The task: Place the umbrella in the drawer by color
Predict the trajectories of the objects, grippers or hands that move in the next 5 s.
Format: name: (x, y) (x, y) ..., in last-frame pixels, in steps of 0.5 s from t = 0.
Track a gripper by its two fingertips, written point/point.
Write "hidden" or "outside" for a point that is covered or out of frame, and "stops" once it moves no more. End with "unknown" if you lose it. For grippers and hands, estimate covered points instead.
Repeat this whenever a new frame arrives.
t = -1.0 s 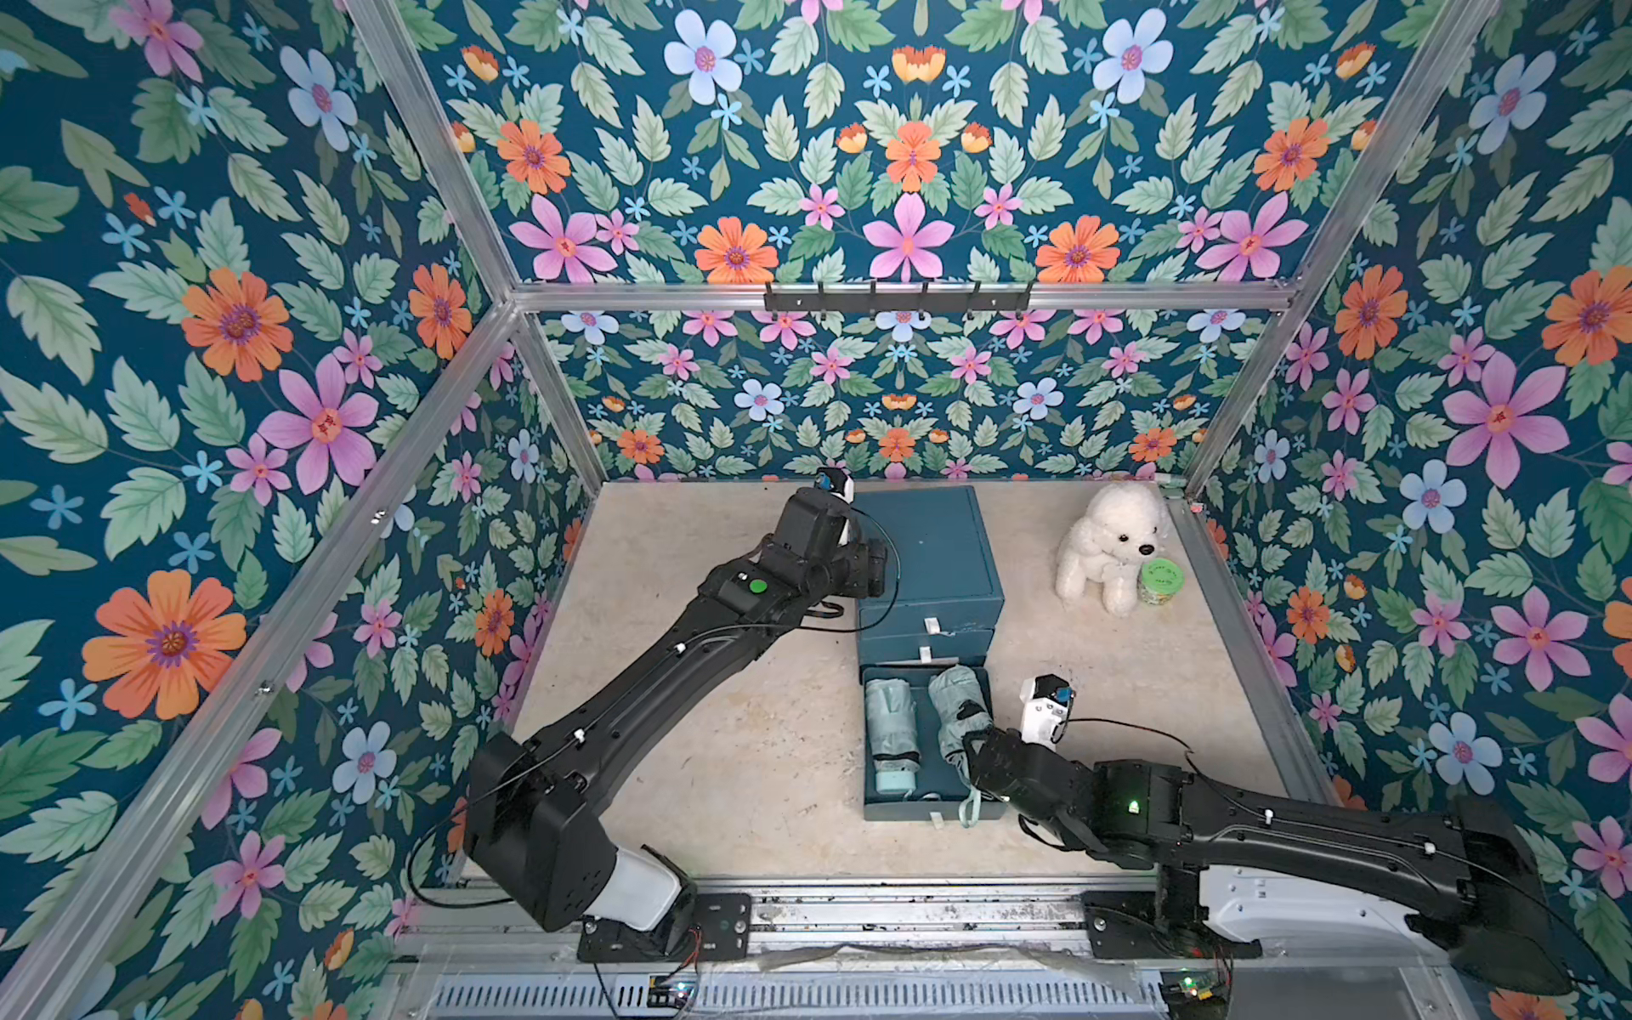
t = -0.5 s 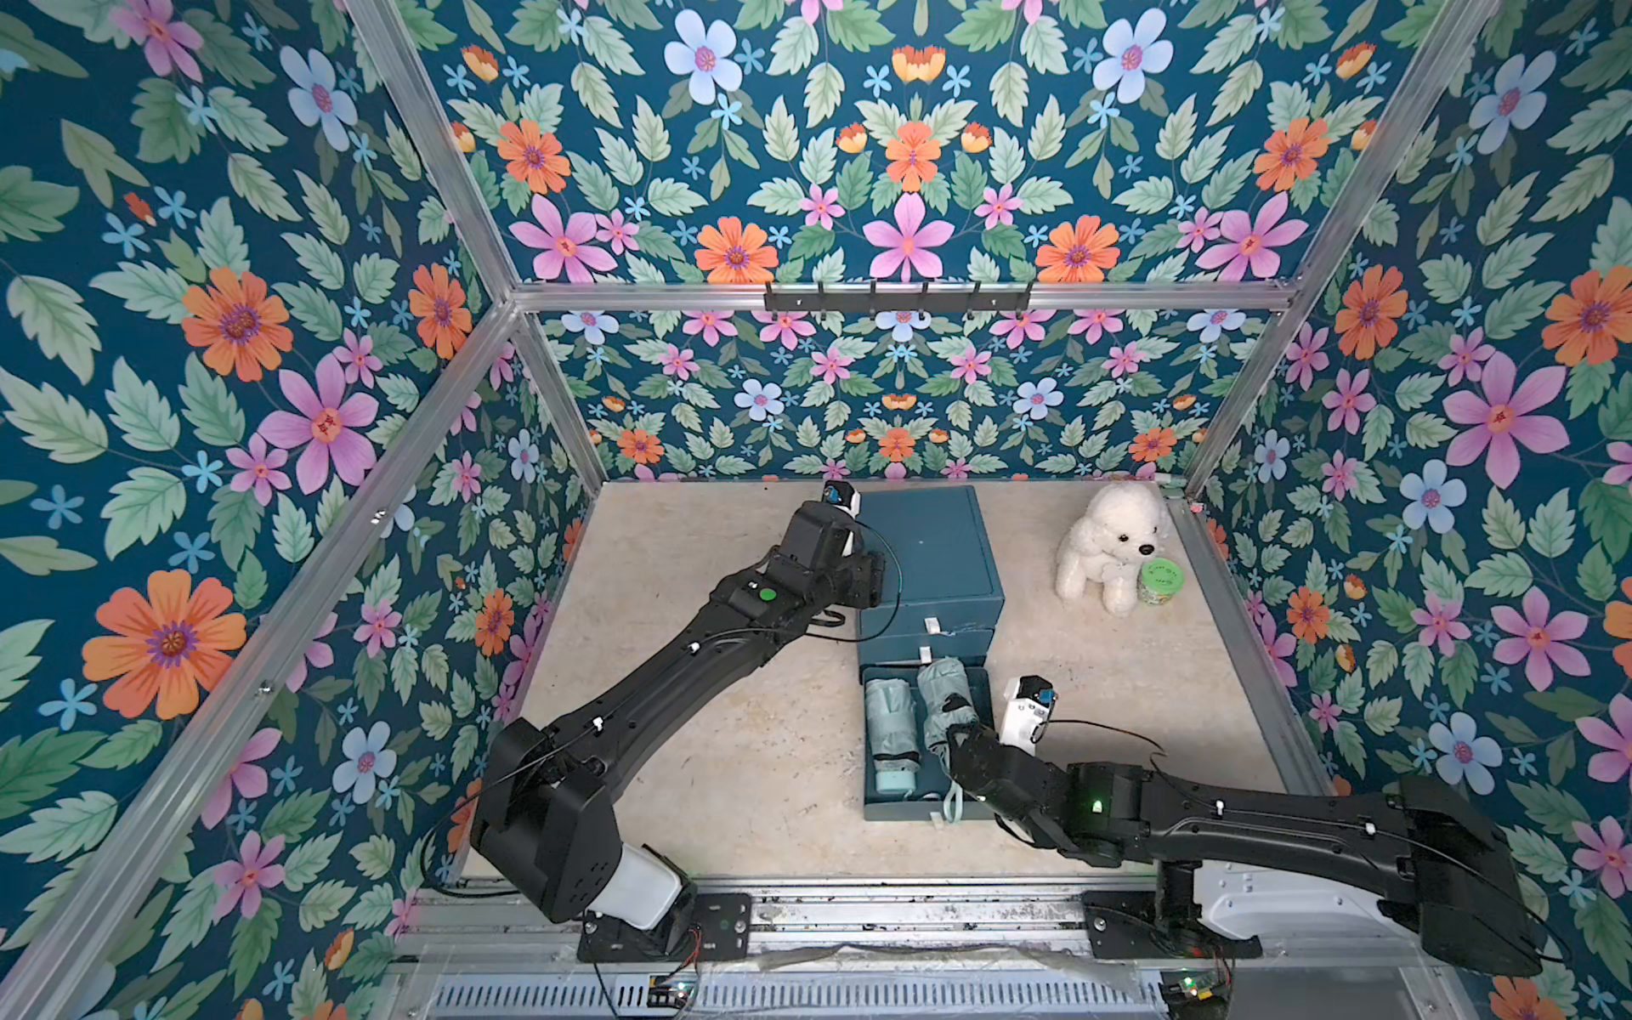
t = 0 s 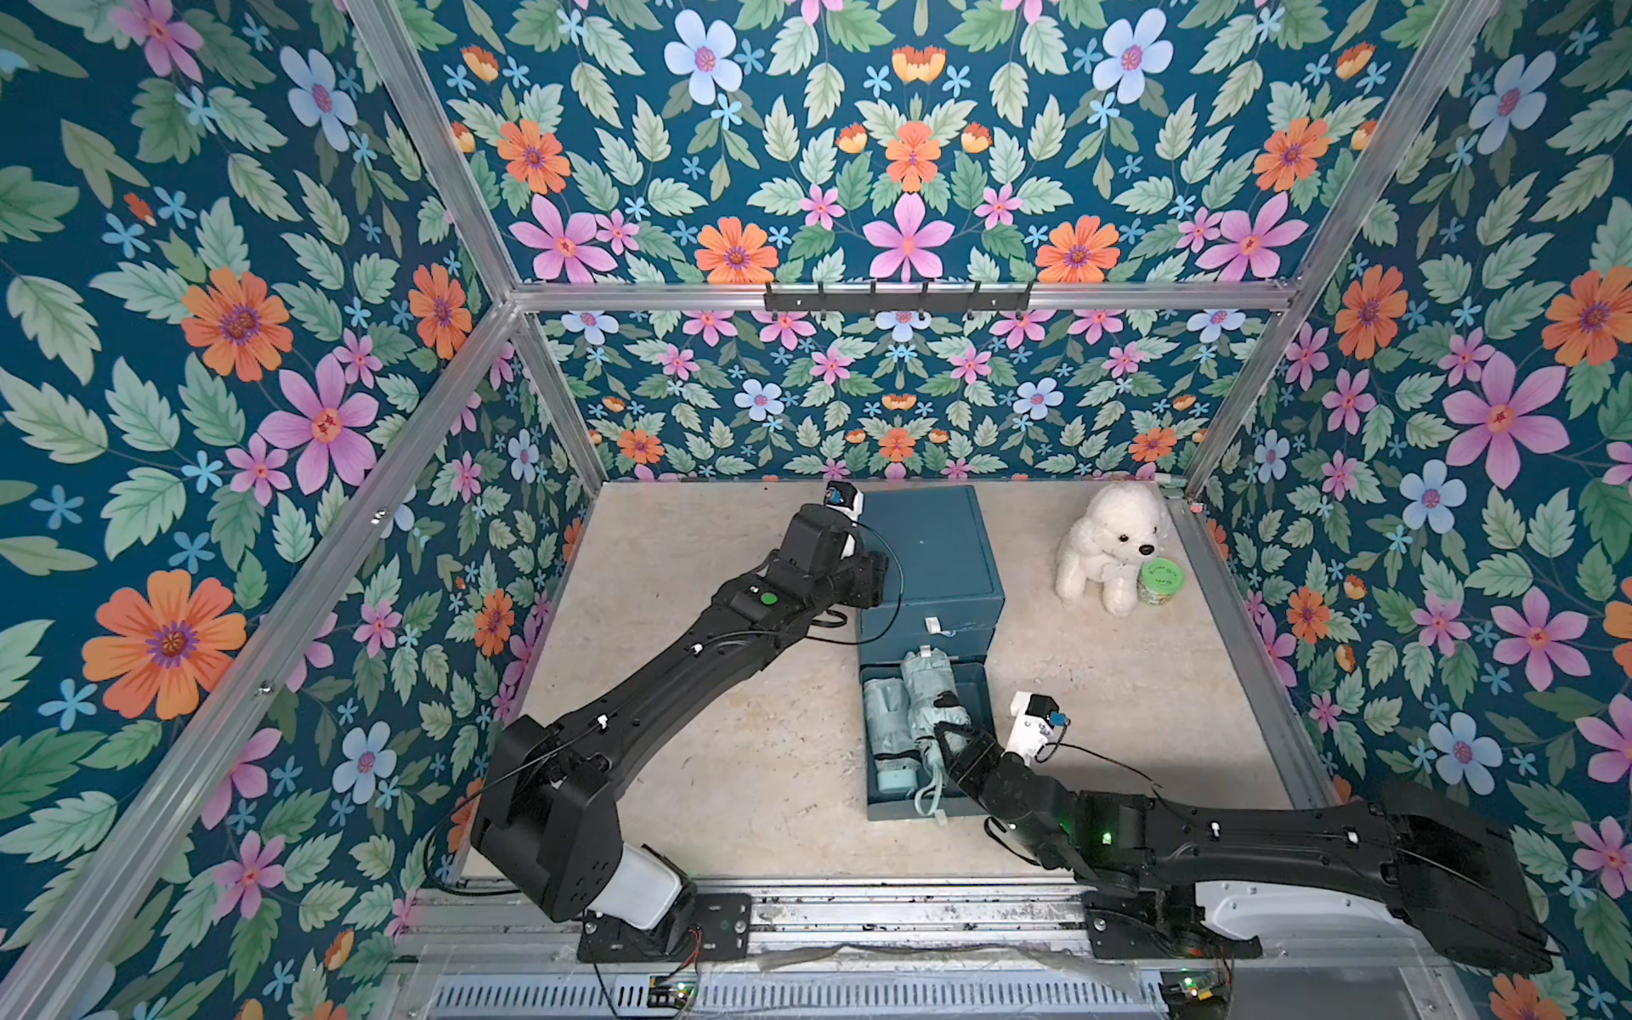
teal drawer: (928, 739) (931, 739) (931, 739) (931, 737) (934, 737) (935, 736) (931, 734) (934, 731) (935, 723) (929, 708) (927, 694)
mint green folded umbrella: (893, 734) (893, 734) (893, 734) (895, 734) (895, 734) (894, 731) (891, 729) (896, 727) (897, 720) (891, 702) (891, 687)
robot's right gripper: (938, 729)/(949, 739) (960, 734)/(967, 746) (946, 726)/(955, 739) (971, 730)/(995, 756) (997, 710)/(1026, 728) (985, 747)/(1016, 755) (996, 752)/(998, 753) (999, 742)/(1002, 742) (1009, 735)/(1012, 736) (996, 724)/(999, 724) (988, 704)/(990, 705)

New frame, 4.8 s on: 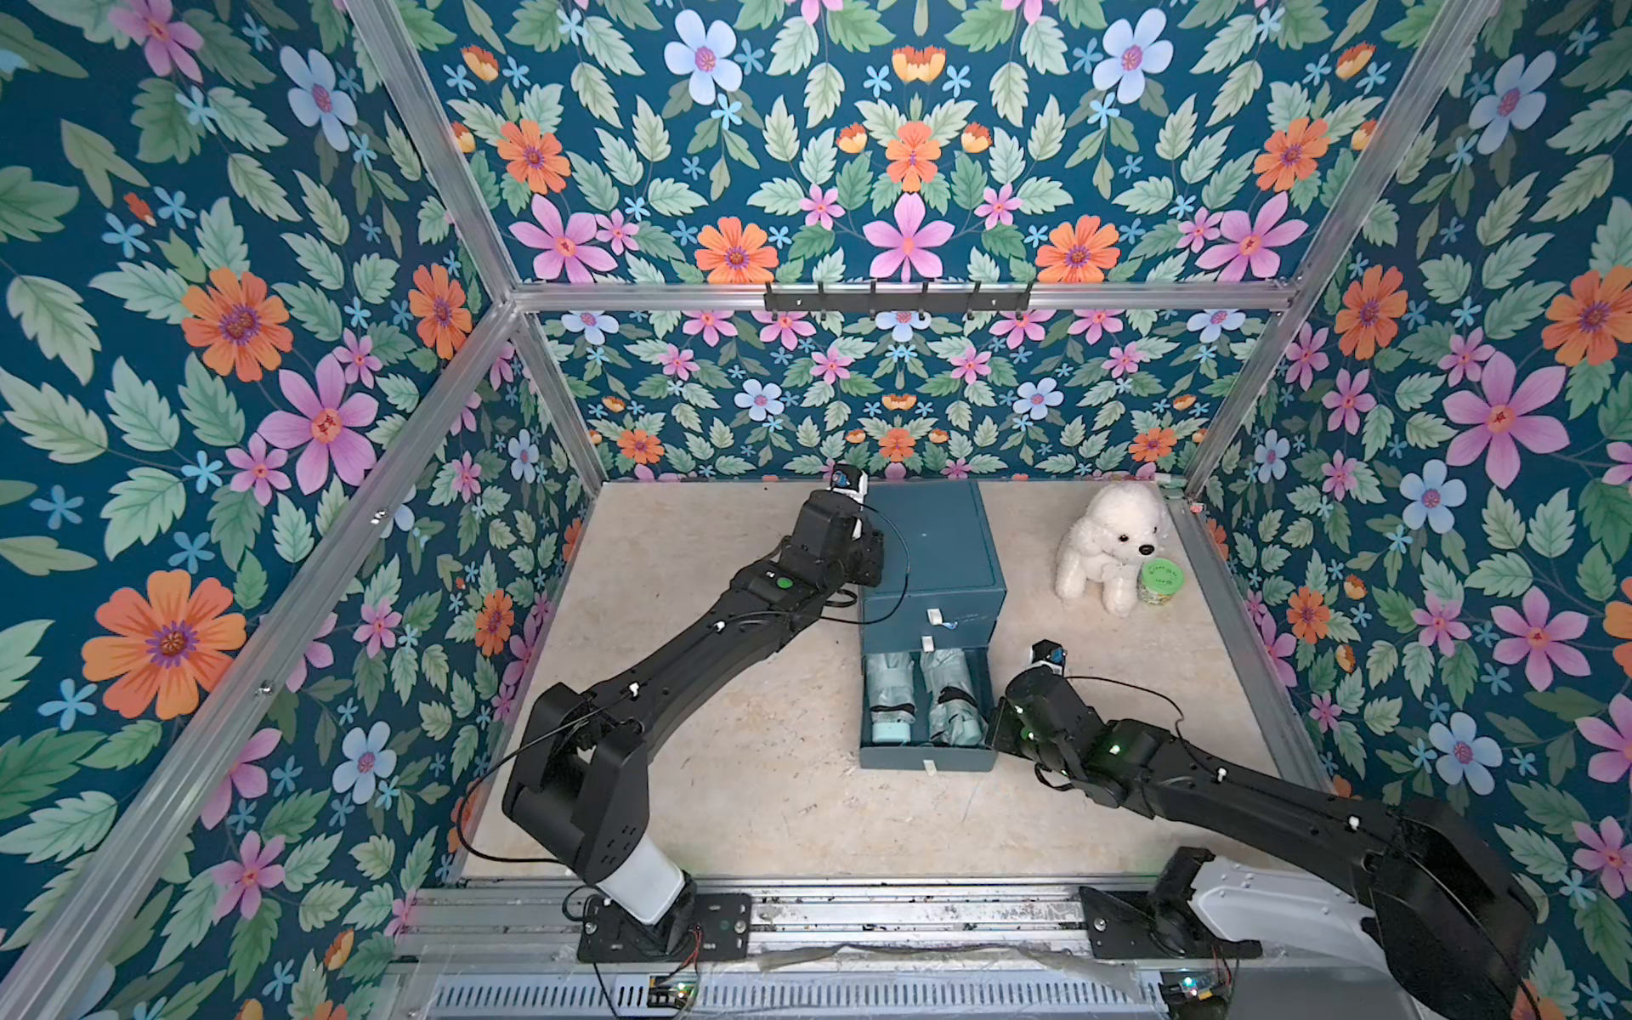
teal drawer: (926, 699) (929, 688) (931, 680) (929, 666) (926, 638) stops
robot's left gripper: (858, 544)/(881, 547) (860, 544)/(882, 548) (861, 543)/(883, 547) (862, 543)/(883, 547) (864, 544)/(883, 548) (864, 544)/(883, 548) (855, 542)/(887, 550) (765, 516)/(837, 519) (613, 610)/(680, 586) (613, 652)/(674, 628) (627, 627)/(689, 611)
robot's right gripper: (991, 715)/(993, 716) (973, 686)/(995, 691) (935, 773)/(973, 769) (897, 728)/(945, 724) (886, 686)/(932, 676) (881, 672)/(927, 658) (926, 655)/(989, 644) (1109, 636)/(1176, 658) (1168, 647)/(1233, 686) (1147, 639)/(1209, 665) (1134, 616)/(1195, 635)

